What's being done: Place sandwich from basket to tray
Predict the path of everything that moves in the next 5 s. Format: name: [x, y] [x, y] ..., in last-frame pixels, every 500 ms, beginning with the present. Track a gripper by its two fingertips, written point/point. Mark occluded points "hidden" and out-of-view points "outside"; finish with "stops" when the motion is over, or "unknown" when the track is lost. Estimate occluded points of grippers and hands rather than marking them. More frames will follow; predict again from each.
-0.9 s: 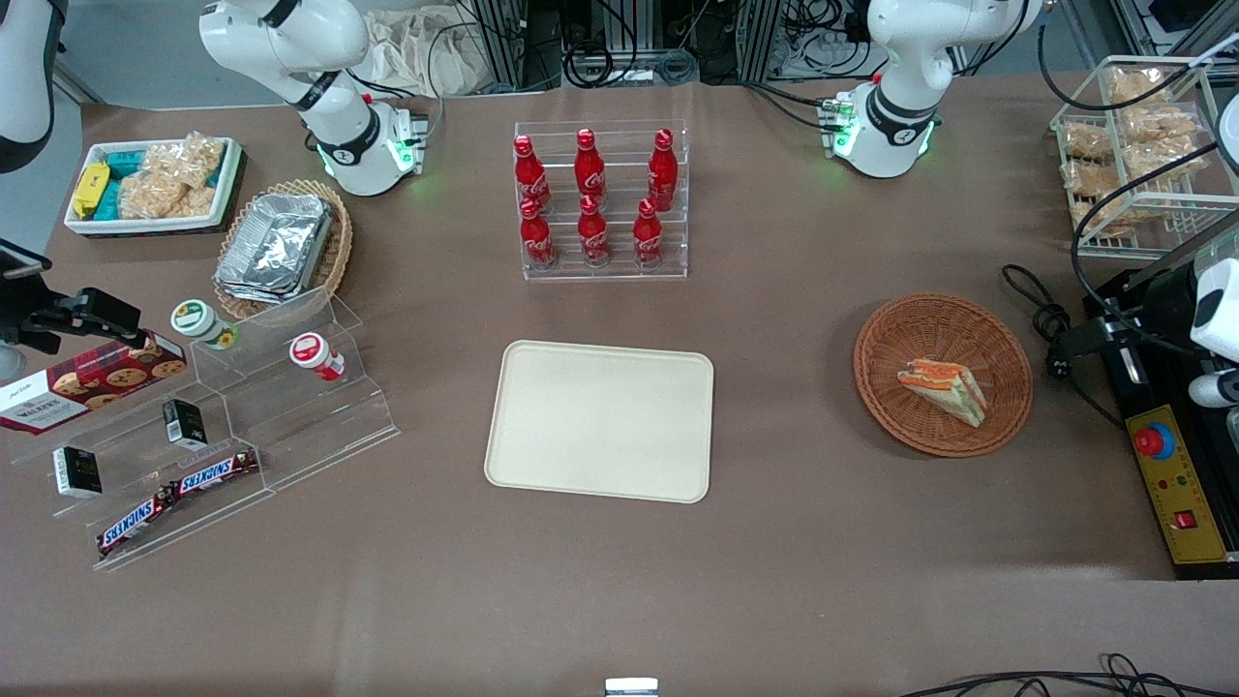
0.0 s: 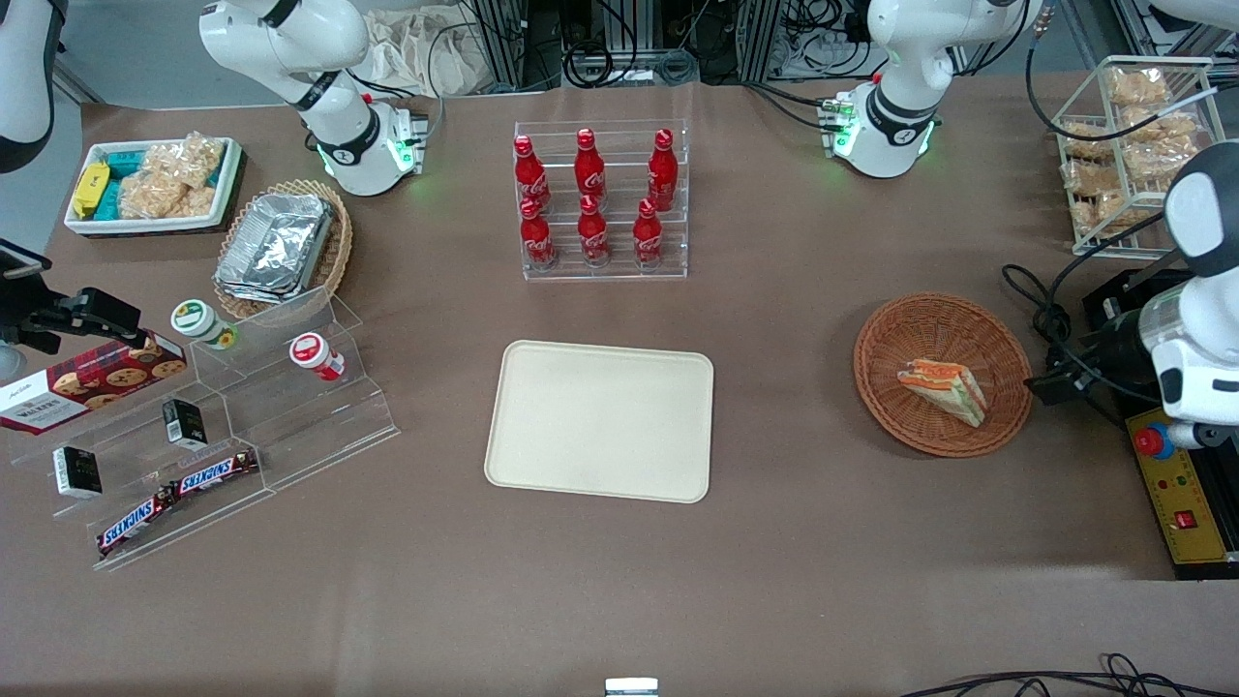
wrapped triangular sandwich: [945, 389] [945, 389] [945, 387] [945, 383] [945, 378] [917, 382] [860, 395] [804, 408] hidden hidden [683, 432]
right gripper: [1096, 387]/[1096, 356] [1037, 394]/[1039, 363] [994, 398]/[999, 368] [982, 395]/[986, 367] [969, 392]/[974, 366] [928, 395]/[938, 373] [860, 401]/[878, 386] [791, 408]/[818, 400] [713, 427]/[740, 424] [668, 437]/[699, 437] [715, 433]/[753, 433]

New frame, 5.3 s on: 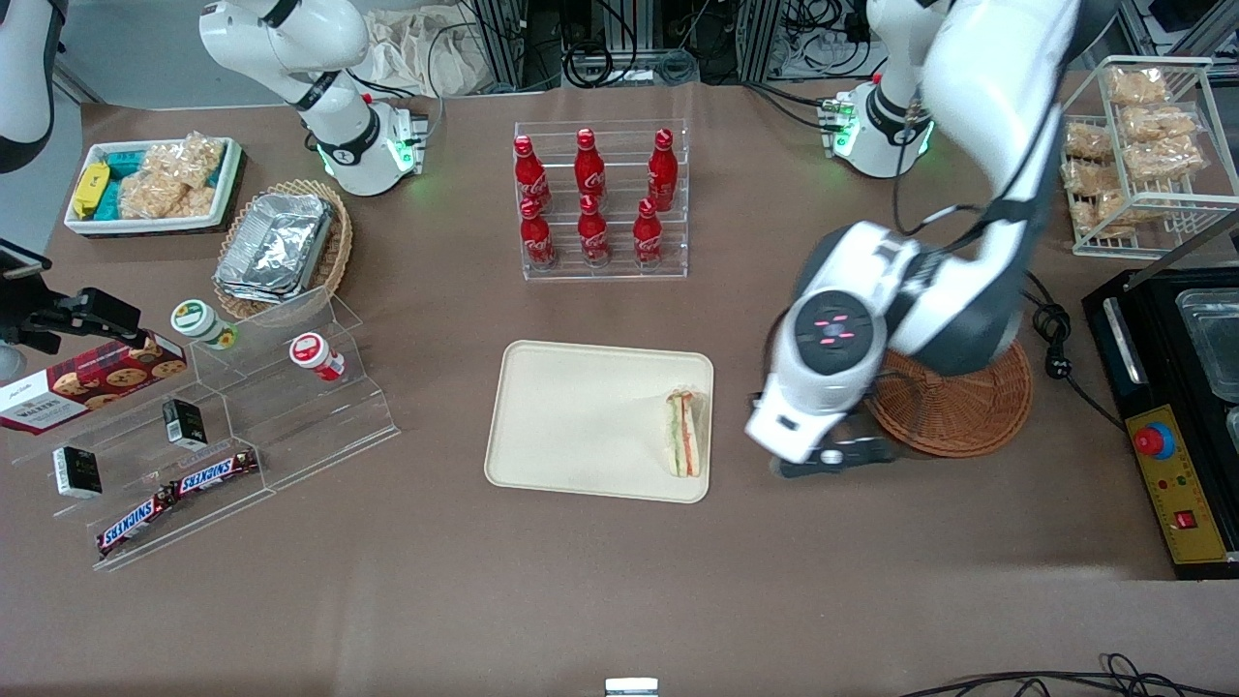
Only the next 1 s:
right gripper: [796, 430]/[834, 430] [997, 397]/[1036, 405] [1131, 343]/[1169, 350]

